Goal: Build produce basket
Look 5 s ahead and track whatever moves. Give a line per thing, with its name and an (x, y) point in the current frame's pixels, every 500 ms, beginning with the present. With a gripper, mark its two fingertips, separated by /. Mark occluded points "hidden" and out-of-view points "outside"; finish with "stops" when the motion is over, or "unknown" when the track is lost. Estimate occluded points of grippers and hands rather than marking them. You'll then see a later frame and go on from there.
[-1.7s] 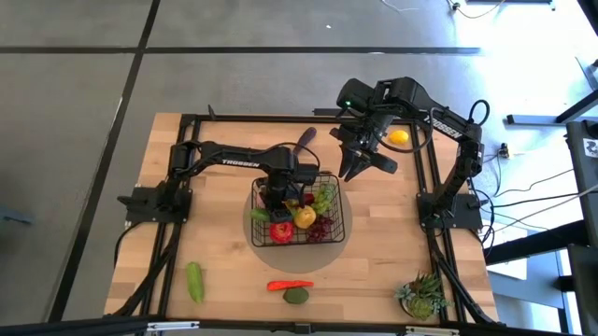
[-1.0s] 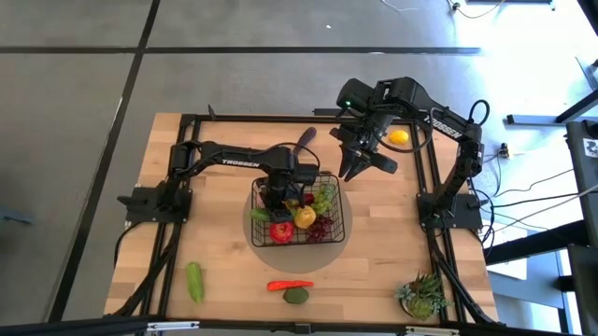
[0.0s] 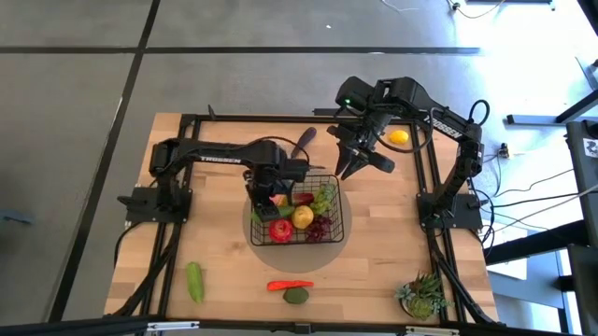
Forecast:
robot's left gripper: (257, 208)/(261, 218) (249, 205)/(254, 216) (232, 230)/(241, 241) (209, 255)/(223, 261) (196, 272)/(211, 274) (217, 256)/(228, 266) (239, 245)/(245, 258) (238, 250)/(243, 263) (269, 253)/(276, 266) (276, 282)/(277, 297) (279, 283)/(278, 297)
robot's right gripper: (342, 179)/(337, 176) (338, 177)/(333, 173) (323, 154)/(321, 149) (323, 152)/(322, 147) (319, 149)/(318, 144) (317, 151)/(316, 146) (325, 152)/(323, 147) (329, 144)/(327, 138) (354, 148)/(352, 142) (363, 157)/(361, 150) (364, 156)/(363, 150)

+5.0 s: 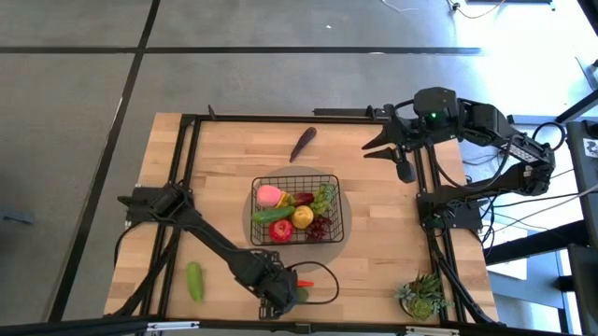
orange carrot: (289, 285) (289, 285) (289, 285) (289, 285) (289, 285) (286, 286) (284, 288) (281, 289) (283, 266) (291, 237) (301, 199)
robot's left gripper: (279, 283)/(278, 297) (281, 279)/(281, 293) (286, 276)/(287, 290) (284, 281)/(285, 295) (285, 282)/(285, 293) (284, 286)/(285, 290) (277, 297)/(278, 300) (276, 289)/(277, 292) (264, 275)/(265, 278) (282, 240)/(283, 243) (293, 202)/(293, 205)
robot's right gripper: (364, 156)/(363, 150) (364, 156)/(363, 150) (365, 160)/(364, 154) (373, 175)/(369, 169) (381, 186)/(377, 181) (399, 202)/(393, 198) (399, 202)/(393, 198) (398, 202)/(392, 198) (398, 202)/(392, 198) (387, 193)/(382, 188) (368, 165)/(366, 159)

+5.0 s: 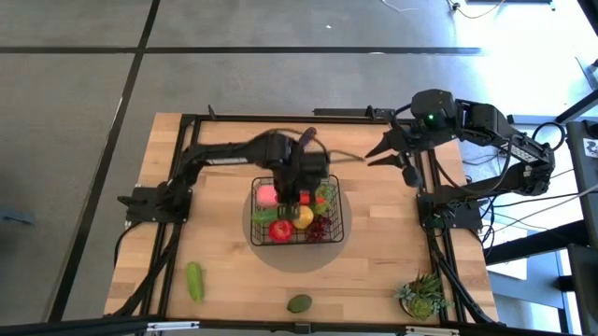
orange carrot: (301, 199) (292, 193) (293, 189) (295, 185) stops
robot's left gripper: (293, 202)/(293, 205) (287, 192)/(287, 194) (283, 189)/(283, 191) (289, 185)/(289, 187) (292, 183)/(292, 187) (292, 183)/(293, 187) (294, 182)/(294, 188) (290, 181)/(291, 187) (284, 181)/(287, 188) (264, 216)/(269, 221) (250, 246)/(257, 248)
robot's right gripper: (368, 165)/(366, 159) (365, 154)/(364, 148) (365, 154)/(364, 148) (362, 155)/(361, 149) (361, 155)/(360, 149) (361, 155)/(360, 149) (361, 155)/(360, 149) (362, 156)/(361, 149) (367, 167)/(365, 161) (382, 198)/(377, 193) (386, 204)/(380, 199)

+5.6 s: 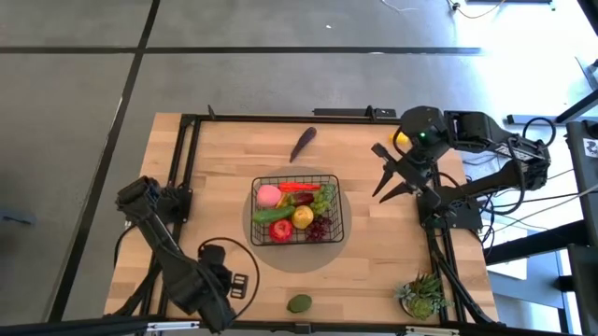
robot's left gripper: (214, 274)/(221, 275) (186, 281)/(194, 282) (184, 284)/(191, 285) (185, 284)/(193, 285) (187, 288)/(195, 289) (191, 285)/(199, 286) (196, 286)/(203, 287) (201, 284)/(208, 284) (203, 285)/(211, 283) (198, 287)/(212, 283) (181, 285)/(202, 278)
robot's right gripper: (379, 202)/(374, 197) (357, 204)/(352, 199) (344, 204)/(339, 199) (339, 204)/(335, 199) (318, 198)/(314, 193) (310, 200)/(306, 195) stops

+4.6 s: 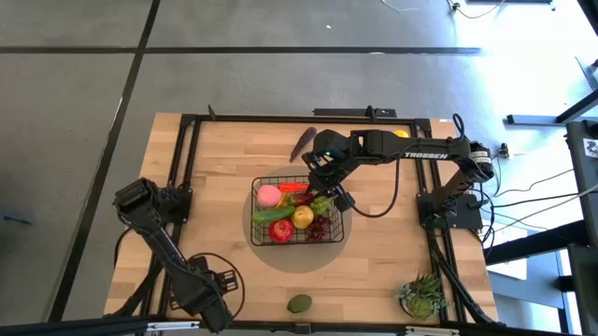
robot's left gripper: (195, 287)/(211, 282) (180, 284)/(201, 277) (181, 279)/(201, 273) (182, 279)/(201, 274) (190, 278)/(203, 275) (190, 279)/(203, 277) (192, 278)/(204, 276) (193, 276)/(206, 275) (195, 274)/(208, 274) (197, 273)/(208, 274) (200, 278)/(210, 280)

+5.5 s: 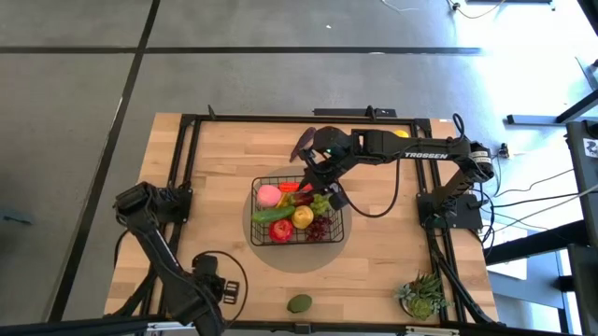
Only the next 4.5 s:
light green gourd: hidden (236, 259) (254, 233) hidden (286, 213) (285, 232) (288, 235) stops
robot's left gripper: (203, 276)/(213, 278) (229, 255)/(239, 259) (254, 218)/(262, 226) (294, 193)/(297, 203) (297, 211)/(296, 219) (287, 234)/(286, 241) (292, 237)/(291, 244) stops
robot's right gripper: (301, 197)/(298, 192) (309, 203)/(305, 199) (328, 187)/(324, 182) (351, 187)/(346, 182) (363, 184)/(359, 179) (366, 180)/(362, 174) (366, 180)/(362, 174) (367, 180)/(362, 174) (366, 180)/(362, 174) (362, 167)/(359, 161)

